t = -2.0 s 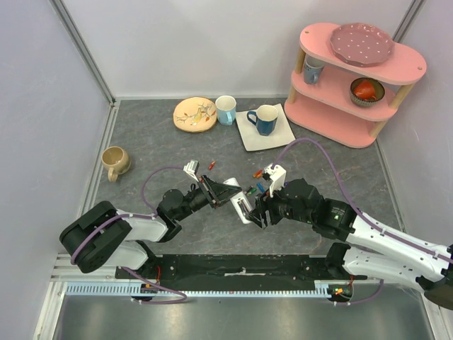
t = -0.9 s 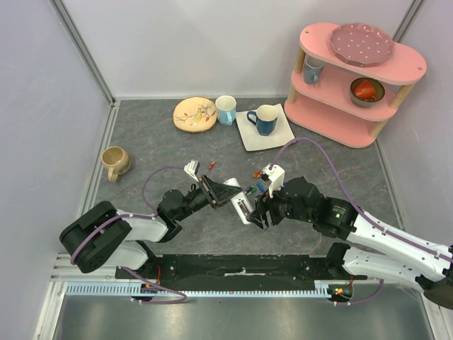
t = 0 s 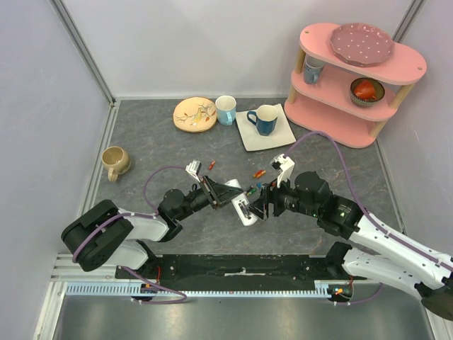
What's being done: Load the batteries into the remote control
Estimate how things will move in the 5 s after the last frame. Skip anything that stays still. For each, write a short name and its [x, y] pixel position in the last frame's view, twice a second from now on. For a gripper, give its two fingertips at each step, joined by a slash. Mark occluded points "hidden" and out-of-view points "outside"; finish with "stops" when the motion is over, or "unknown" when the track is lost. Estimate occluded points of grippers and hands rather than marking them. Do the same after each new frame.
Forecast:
robot's right gripper: [246, 207]/[258, 198] [246, 209]/[254, 202] [244, 211]/[252, 205] [245, 210]/[251, 205] [244, 210]/[249, 205] [244, 208]/[248, 205] [243, 208]/[246, 205] [242, 207]/[245, 205] [242, 206]/[244, 205] [241, 207]/[244, 205] [241, 204]/[248, 200]

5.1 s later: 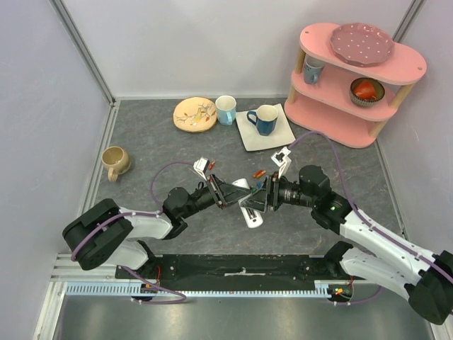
white remote control: [248, 203] [247, 203] [246, 203] [246, 203] [246, 202] [244, 198] stops
robot's left gripper: [250, 192]/[250, 191] [249, 191]/[249, 190] [249, 191]/[249, 190] [249, 191]/[249, 190] [249, 191]/[249, 190] [246, 186]/[246, 185] [244, 183]/[246, 182] stops
robot's right gripper: [242, 204]/[249, 199] [249, 205]/[257, 200] [251, 206]/[260, 200] [251, 207]/[259, 202] [250, 207]/[259, 201] [255, 197]/[267, 190] [258, 192]/[270, 184] [242, 207]/[256, 193] [236, 210]/[249, 197] [237, 210]/[250, 199] [239, 210]/[250, 200]

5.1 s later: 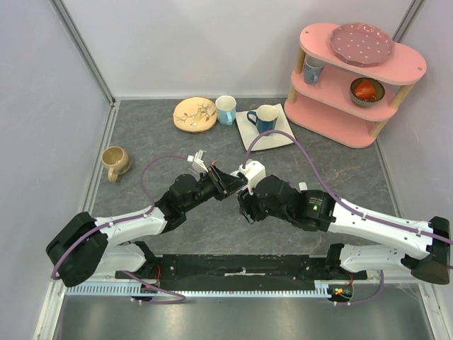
white remote control: [245, 195] [245, 195] [244, 195] [243, 195] [243, 194] [240, 196] [223, 202] [216, 206] stops
robot's left gripper: [246, 182]/[247, 181] [245, 182]/[247, 181] [245, 183]/[247, 181] [244, 184]/[246, 182] [244, 182]/[246, 181] [242, 184]/[243, 183] [223, 191]/[223, 191] [218, 194]/[217, 195] stops
robot's right gripper: [239, 210]/[250, 200] [241, 209]/[249, 201] [242, 207]/[249, 202] [243, 207]/[248, 203] [237, 211]/[250, 200] [251, 190]/[270, 180] [276, 184]/[293, 180] [255, 178]/[269, 173] [261, 187]/[270, 184] [262, 189]/[268, 186] [262, 188]/[265, 187]

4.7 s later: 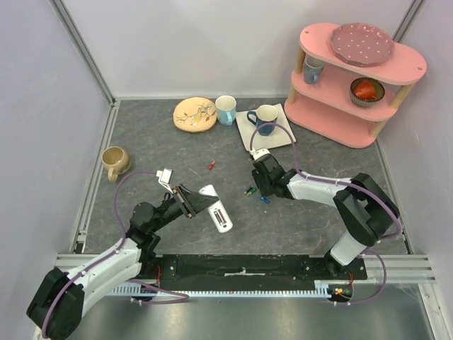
robot's right gripper: [262, 189]/[268, 187] [262, 187]/[264, 187] [264, 186]/[264, 186] [263, 177]/[263, 176] [265, 187]/[265, 186] [265, 193]/[268, 182] [260, 174]/[274, 160] [264, 166]/[275, 165] [267, 173]/[280, 177] [265, 176]/[280, 180] [257, 175]/[275, 178]

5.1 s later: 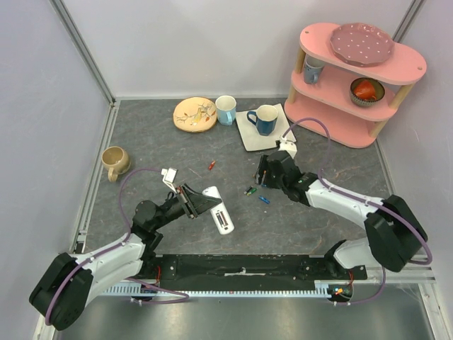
green battery: [252, 191] [252, 191] [252, 191] [252, 191] [252, 191] [252, 191] [252, 191] [252, 191] [252, 191] [251, 199] [253, 207]
robot's right gripper: [257, 176]/[273, 178] [260, 180]/[276, 183] [261, 183]/[277, 187] [261, 181]/[275, 184] [261, 181]/[274, 184] [261, 181]/[275, 184] [263, 183]/[274, 185] [266, 185]/[276, 185] [261, 181]/[269, 175] [256, 184]/[263, 177] [260, 184]/[268, 177]

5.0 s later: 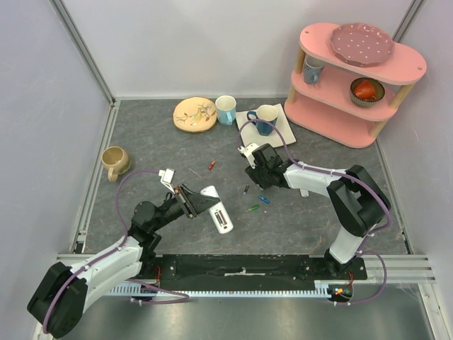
green battery: [253, 208] [257, 214] [260, 219] stops
robot's right gripper: [260, 184]/[269, 177] [260, 182]/[274, 173] [265, 171]/[276, 172] [265, 183]/[274, 185] [266, 183]/[274, 185] [270, 184]/[271, 184] [268, 184]/[276, 183] [267, 185]/[273, 184] [267, 184]/[273, 184] [270, 184]/[272, 184] [271, 185]/[271, 185]

